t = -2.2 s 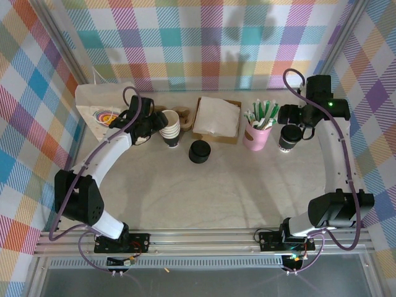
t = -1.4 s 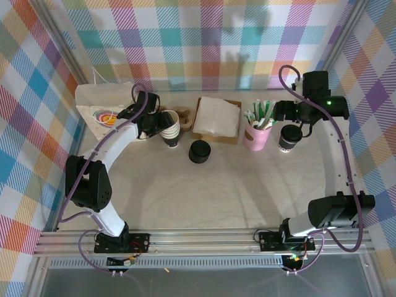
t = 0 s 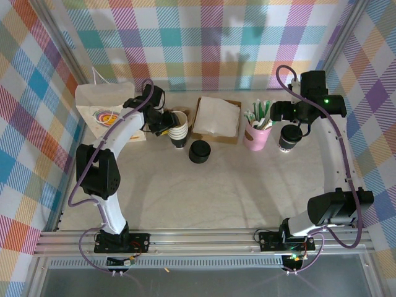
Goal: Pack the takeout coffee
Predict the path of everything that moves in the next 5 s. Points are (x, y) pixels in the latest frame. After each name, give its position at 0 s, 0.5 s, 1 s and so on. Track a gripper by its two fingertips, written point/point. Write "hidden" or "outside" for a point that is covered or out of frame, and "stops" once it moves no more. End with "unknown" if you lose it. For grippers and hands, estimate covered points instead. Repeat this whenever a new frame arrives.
robot's left gripper: (167, 131)/(177, 126) (174, 133)/(184, 128) (174, 132)/(185, 127) (169, 129)/(182, 124) (136, 127)/(151, 122) (126, 141)/(139, 135) (144, 136)/(153, 127) (153, 129)/(160, 118) (154, 134)/(159, 123) (153, 135)/(157, 124) (146, 137)/(151, 126)
robot's right gripper: (276, 114)/(297, 115) (275, 114)/(296, 115) (274, 114)/(296, 115) (271, 107)/(293, 106) (209, 107)/(228, 100) (169, 125)/(185, 116) (206, 107)/(224, 100) (212, 110)/(229, 103) (217, 111)/(234, 105) stops

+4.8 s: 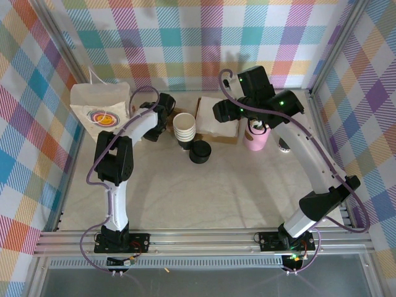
brown pulp cup carrier: (165, 119) (163, 119) (162, 117) (161, 115) (161, 114) (161, 114) (161, 114) (159, 116) (155, 122) (154, 128) (154, 134)
brown pulp cup carrier: (165, 121) (163, 120) (162, 119) (161, 117) (161, 116) (161, 116) (161, 116) (159, 118) (155, 124) (154, 130) (154, 136)
robot's left gripper: (149, 136)/(154, 125) (150, 133)/(156, 123) (161, 133)/(167, 122) (162, 133)/(168, 123) (163, 131)/(169, 120) (165, 125)/(171, 114) (166, 128)/(171, 118) (162, 130)/(166, 123) (156, 134)/(160, 129) (154, 142)/(159, 137) (152, 150)/(157, 145)
robot's right gripper: (218, 110)/(235, 105) (217, 111)/(234, 105) (215, 112)/(232, 106) (215, 112)/(232, 106) (215, 112)/(231, 106) (214, 111)/(230, 105) (213, 111)/(230, 105) (213, 111)/(229, 106) (212, 111)/(228, 105) (211, 112)/(227, 106) (206, 115)/(222, 108)

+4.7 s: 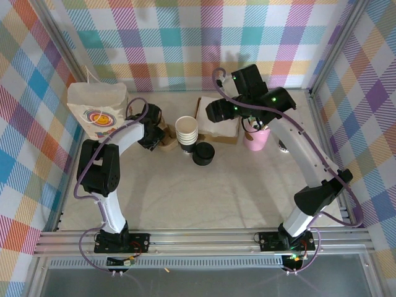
brown pulp cup carrier: (154, 131) (155, 136) (156, 148) (157, 152) (158, 154) (158, 155) stops
brown pulp cup carrier: (154, 133) (155, 138) (156, 150) (157, 154) (158, 155) (158, 157) stops
robot's left gripper: (153, 146)/(158, 140) (152, 153)/(157, 148) (153, 169)/(159, 164) (150, 168)/(162, 158) (109, 164)/(123, 152) (99, 175)/(114, 163) stops
robot's right gripper: (210, 112)/(225, 107) (204, 116)/(220, 110) (198, 125)/(214, 117) (182, 138)/(197, 130) (162, 146)/(173, 138) (153, 152)/(161, 145) (152, 156)/(160, 149) (153, 157)/(161, 149) (154, 157)/(162, 149) stops

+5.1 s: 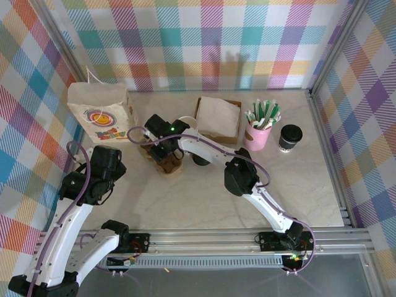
brown pulp cup carrier: (160, 157) (160, 157) (160, 157) (158, 152) (156, 149) (162, 140) (172, 126) (190, 114) (189, 109) (188, 117) (189, 120)
robot's left gripper: (99, 177)/(114, 165) (99, 178)/(114, 166) (99, 178)/(114, 166) (100, 180)/(115, 168) (100, 182)/(115, 169) (106, 186)/(119, 174) (138, 183)/(144, 176) (147, 169)/(153, 162) (113, 135)/(122, 127) (70, 96)/(81, 87) (52, 103)/(64, 93)
robot's right gripper: (157, 157)/(164, 151) (156, 160)/(163, 153) (157, 158)/(162, 153) (155, 151)/(159, 146) (153, 150)/(157, 146) (154, 140)/(158, 136) (172, 126)/(177, 122) (188, 115)/(194, 112) (189, 109)/(194, 106) (186, 117)/(191, 113) (189, 121)/(194, 118)

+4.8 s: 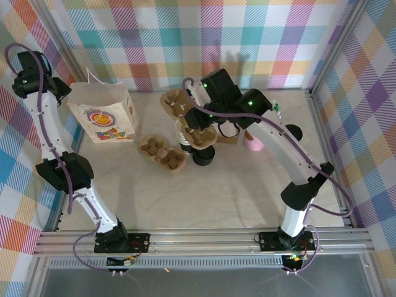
printed paper bag: (103, 113) (103, 113) (99, 113) (99, 116) (115, 125) (141, 152) (163, 179) (163, 187) (165, 183) (171, 181) (171, 181)
brown pulp cup carrier: (189, 119) (189, 122) (189, 121) (192, 118) (206, 112) (218, 114) (226, 120) (221, 124) (217, 123) (217, 123) (221, 130)
robot's left gripper: (51, 102)/(63, 92) (59, 106)/(71, 96) (68, 104)/(69, 103) (60, 101)/(60, 101) (70, 112)/(70, 112) (116, 138)/(116, 138) (128, 166)/(128, 166) (128, 172)/(128, 172) (134, 166)/(134, 166) (126, 165)/(135, 151) (144, 129)/(157, 130)
robot's right gripper: (188, 119)/(193, 116) (189, 122)/(194, 119) (188, 122)/(193, 119) (190, 119)/(195, 116) (204, 112)/(210, 109) (224, 115)/(230, 111) (227, 124)/(232, 120) (222, 127)/(227, 122) (217, 125)/(223, 121) (217, 124)/(222, 119) (221, 134)/(227, 128)

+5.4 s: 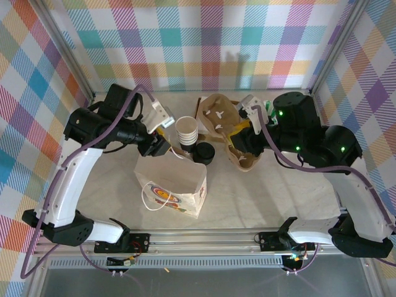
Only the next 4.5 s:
brown pulp cup carrier: (230, 132) (227, 132) (223, 134) (216, 137) (188, 152) (165, 160) (165, 163) (165, 167) (167, 167) (169, 170)
robot's left gripper: (164, 136)/(170, 146) (162, 150)/(165, 163) (170, 149)/(172, 165) (161, 142)/(167, 157) (123, 147)/(139, 149) (104, 163)/(121, 157) (99, 169)/(116, 163) (100, 167)/(117, 162) stops
robot's right gripper: (230, 135)/(236, 129) (228, 134)/(233, 128) (226, 136)/(231, 130) (222, 141)/(226, 135) (193, 155)/(195, 150) (166, 163)/(169, 157) (164, 168)/(166, 163) (166, 169)/(168, 164) (167, 168)/(169, 162) (170, 169)/(172, 163)

